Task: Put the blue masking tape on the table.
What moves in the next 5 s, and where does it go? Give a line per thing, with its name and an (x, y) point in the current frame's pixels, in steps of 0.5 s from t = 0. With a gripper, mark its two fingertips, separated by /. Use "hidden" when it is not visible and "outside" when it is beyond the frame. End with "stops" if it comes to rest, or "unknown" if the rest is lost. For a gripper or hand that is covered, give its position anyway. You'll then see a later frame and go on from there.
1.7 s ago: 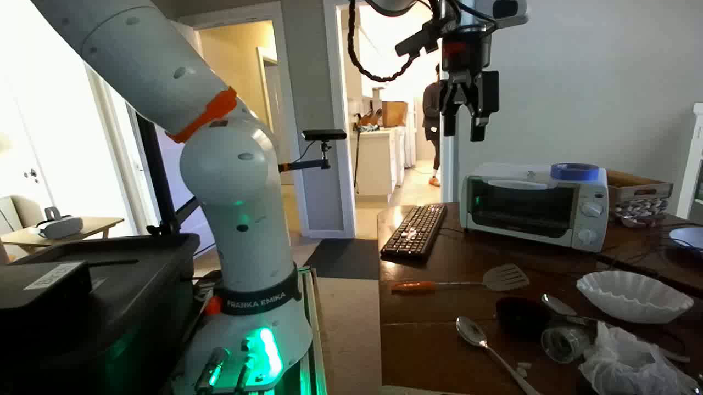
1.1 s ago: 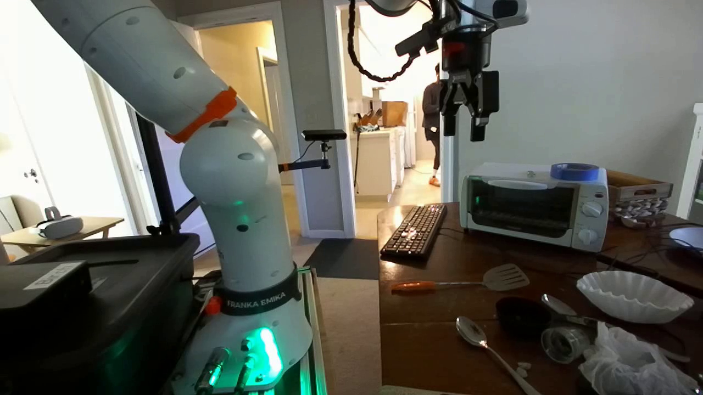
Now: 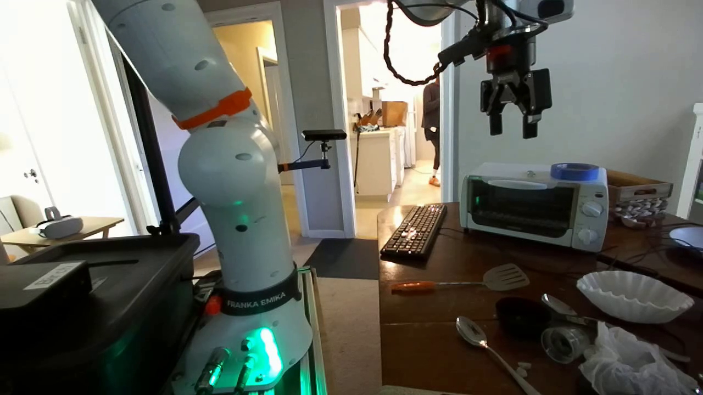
gripper: (530, 138)/(498, 136) (556, 147)/(529, 142) (559, 145)/(530, 141) (569, 141)/(537, 139) (603, 139)/(561, 140) (605, 140)/(563, 140) (603, 140)/(562, 140) (579, 147)/(542, 146) (573, 153)/(537, 151) (559, 159)/(525, 156) (538, 168)/(513, 163)

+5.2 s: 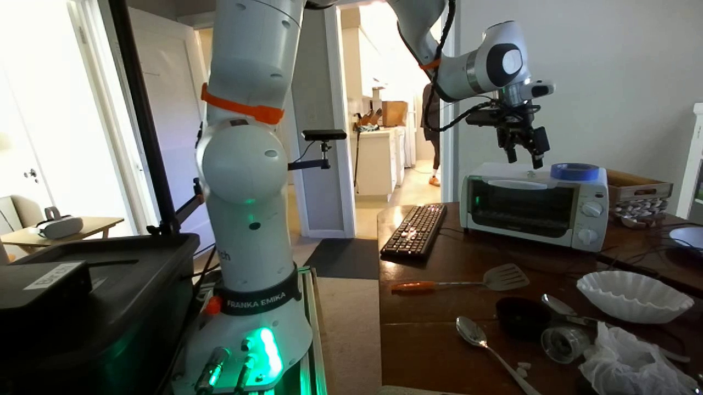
blue masking tape roll: (574, 172) (574, 172) (574, 172) (574, 172) (574, 172) (575, 172) (576, 172) (577, 172) (579, 172) (580, 172) (593, 165)
gripper: (538, 167)/(514, 163) (549, 167)/(521, 165) (558, 168)/(528, 167) (555, 175)/(541, 174) (557, 173)/(544, 172) (560, 175)/(543, 173) (561, 175)/(549, 174) (563, 175)/(553, 173) (563, 175)/(563, 175) (563, 175)/(563, 175) (594, 160)/(594, 160)

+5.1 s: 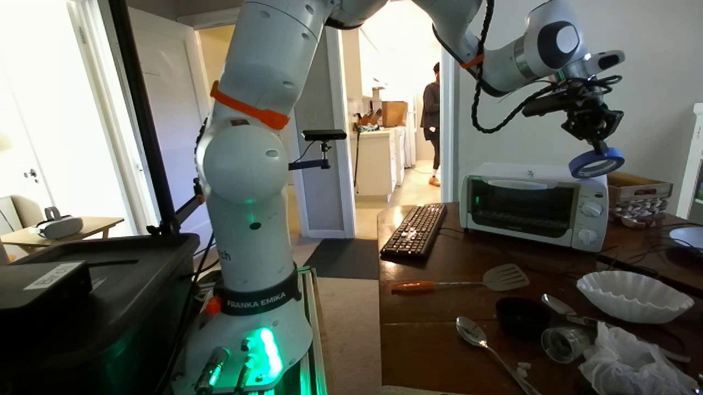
blue masking tape roll: (596, 163) (594, 159) (600, 156) (586, 162) (558, 179) (536, 184) (528, 180) (535, 180) (543, 182) (554, 180) (565, 181)
gripper: (604, 153)/(603, 153) (601, 138)/(600, 138) (608, 130)/(608, 131) (593, 133)/(593, 133) (564, 149)/(563, 149) (535, 157)/(535, 157) (527, 155)/(526, 154) (533, 155)/(533, 155) (542, 156)/(542, 156) (549, 154)/(548, 154) (562, 153)/(562, 153)

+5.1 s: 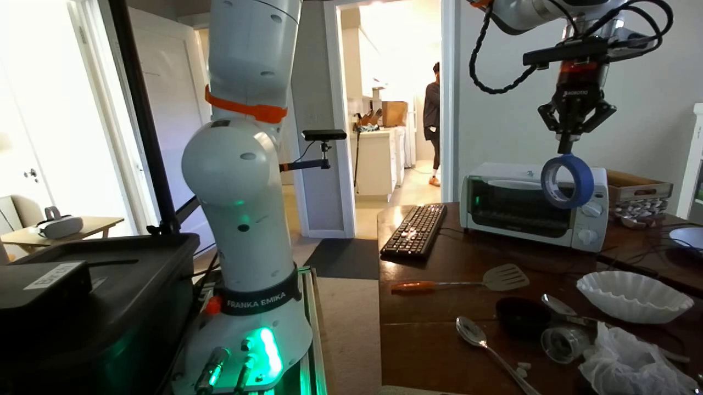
blue masking tape roll: (567, 181) (606, 174) (645, 168) (640, 177) (600, 184) (557, 182) (533, 172) (516, 160) (529, 155) (571, 158) (614, 159)
gripper: (566, 154)/(566, 154) (609, 134)/(608, 134) (640, 140)/(640, 141) (647, 146)/(647, 146) (590, 161)/(589, 161) (555, 155)/(555, 155) (533, 151)/(532, 151) (513, 135)/(513, 134) (519, 130)/(519, 130) (562, 136)/(562, 136) (611, 134)/(611, 134)

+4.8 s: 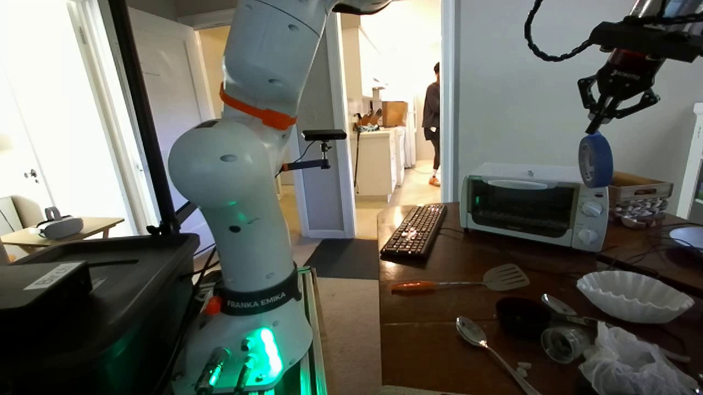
blue masking tape roll: (595, 160) (640, 159) (669, 171) (667, 190) (635, 197) (605, 212) (583, 238) (575, 251) (591, 261) (616, 273) (642, 285)
gripper: (591, 135)/(591, 135) (639, 133)/(639, 133) (667, 144)/(666, 144) (660, 159)/(659, 159) (624, 163)/(623, 163) (604, 179)/(603, 179) (587, 207)/(586, 207) (581, 220)/(581, 220) (592, 222)/(591, 222) (621, 229)/(620, 229) (650, 243)/(650, 243)

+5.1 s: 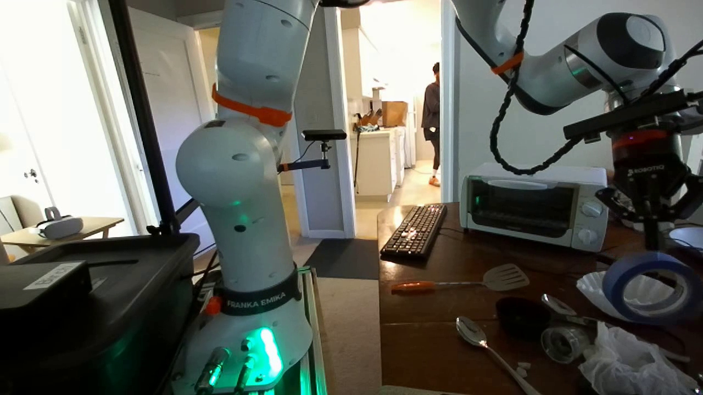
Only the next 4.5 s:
blue masking tape roll: (649, 289) (671, 319) (672, 332) (664, 337) (652, 334) (632, 325) (612, 316) (600, 310) (595, 308) (589, 307)
white paper coffee filter: (634, 296) (634, 296) (634, 296) (634, 296) (634, 296) (636, 294) (640, 295) (643, 301) stops
gripper: (661, 249)/(660, 249) (685, 278)/(684, 278) outside (682, 299)/(682, 299) (641, 295)/(641, 295) (600, 291)/(599, 291) (581, 284)/(580, 284) (573, 279)/(573, 279) (575, 275)/(574, 275) (563, 278)/(563, 278)

